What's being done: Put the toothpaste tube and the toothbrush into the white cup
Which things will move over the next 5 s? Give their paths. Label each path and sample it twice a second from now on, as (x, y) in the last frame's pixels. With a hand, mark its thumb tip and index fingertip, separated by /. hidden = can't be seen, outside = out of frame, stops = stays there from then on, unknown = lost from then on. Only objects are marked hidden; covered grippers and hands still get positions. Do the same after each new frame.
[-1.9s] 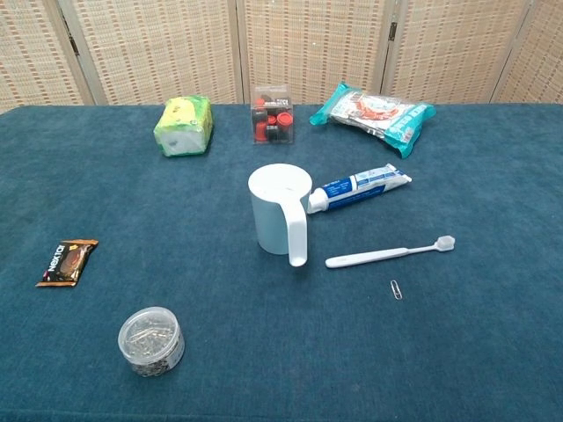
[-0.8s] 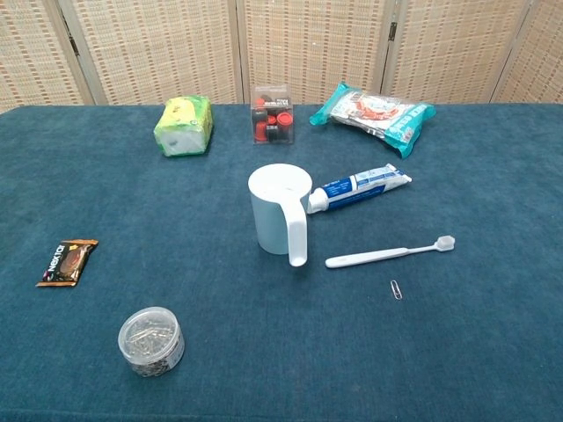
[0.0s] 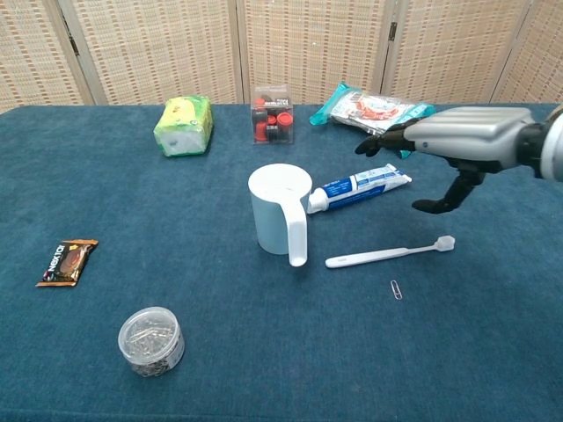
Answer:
blue and white toothpaste tube: (359, 188) (359, 188) (359, 188) (360, 190) (362, 193) (366, 183) (363, 166) (373, 151) (416, 204) (433, 225) (433, 225)
silver and black robot hand: (414, 205)/(367, 155) (364, 207)/(318, 166) (343, 212)/(316, 182) (350, 209)/(327, 191) (341, 216)/(320, 197) (342, 200)/(324, 175) (341, 169)/(329, 144) (373, 134)/(369, 118) (433, 165)/(418, 145) (459, 179)/(436, 144) (458, 234)/(441, 197)

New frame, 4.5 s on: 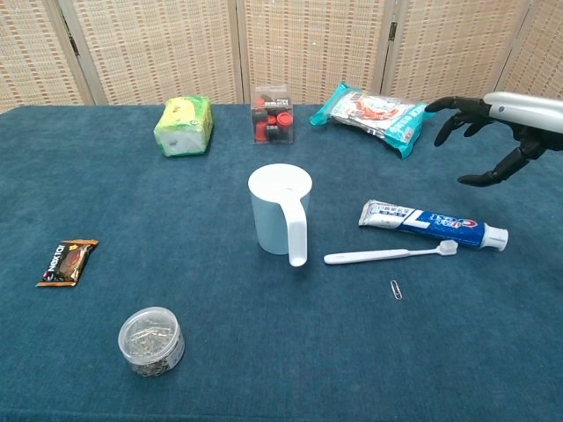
blue and white toothpaste tube: (433, 225) (433, 225) (418, 212) (406, 202) (406, 202) (406, 202) (408, 193) (403, 146) (324, 84) (260, 107) (260, 145)
silver and black robot hand: (459, 179)/(436, 144) (458, 234)/(441, 197) (434, 215)/(424, 181) (411, 204)/(405, 172) (397, 211)/(385, 184) (383, 215)/(369, 193) (382, 200)/(374, 177) (381, 137)/(382, 113) (311, 56)/(315, 21) (244, 80)/(250, 47) (245, 116)/(251, 91)

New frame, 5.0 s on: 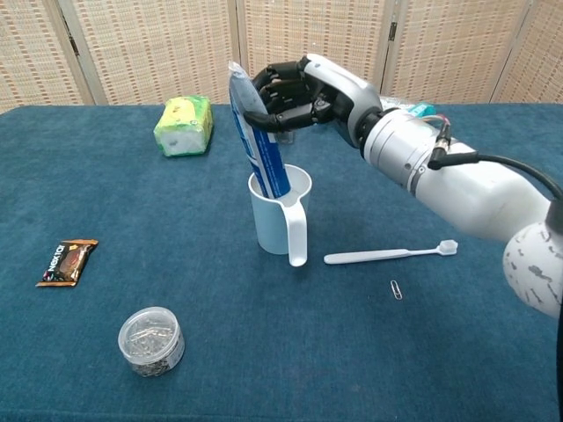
blue and white toothpaste tube: (260, 145) (262, 164) (274, 169) (289, 171) stops
white toothbrush: (391, 254) (391, 254) (391, 254) (391, 254) (391, 254) (391, 254) (391, 254) (391, 254) (391, 254) (393, 254) (408, 255)
metal paper clip: (396, 289) (396, 289) (396, 289) (396, 289) (396, 289) (396, 289) (396, 289) (396, 289) (396, 289) (396, 289) (424, 284)
silver and black robot hand: (245, 116)/(251, 91) (252, 149)/(259, 120) (267, 152)/(264, 84) (334, 98)/(320, 37) (399, 128)/(385, 90) (415, 213)/(397, 185) (389, 251)/(364, 228) (360, 255)/(334, 245) (356, 269)/(329, 259) (393, 288)/(362, 279) (424, 265)/(396, 254)

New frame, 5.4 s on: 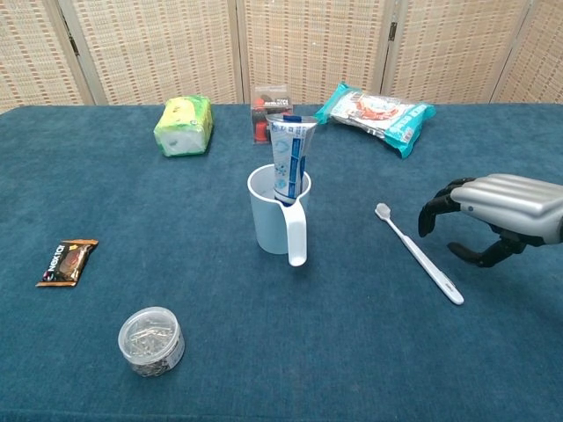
white toothbrush: (420, 255) (406, 259) (376, 279) (376, 277) (372, 271) (369, 266) (369, 269) (370, 269) (371, 270) (372, 271) (384, 233)
silver and black robot hand: (449, 246)/(422, 235) (415, 260)/(388, 248) (396, 291)/(363, 271) (412, 294)/(374, 244) (399, 270)/(370, 227) (385, 266)/(357, 231) (375, 276)/(352, 252) (370, 279)/(355, 263) (369, 281)/(359, 270) (370, 279)/(363, 270) (380, 240)/(375, 229)

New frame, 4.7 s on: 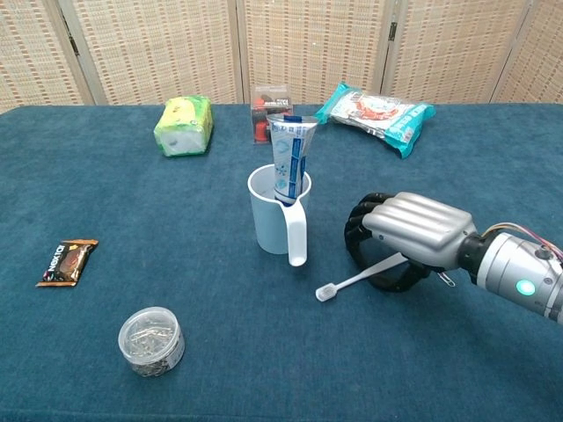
white toothbrush: (372, 271) (391, 208) (372, 132) (328, 92) (304, 82) (283, 90) (281, 109) (268, 168) (256, 184) stops
silver and black robot hand: (370, 279)/(363, 270) (386, 214)/(383, 201) (371, 138)/(369, 125) (327, 97)/(329, 85) (302, 85)/(304, 75) (280, 91)/(285, 80) (279, 108)/(282, 97) (282, 113)/(275, 87) (320, 94)/(304, 68) (404, 108)/(377, 81) outside

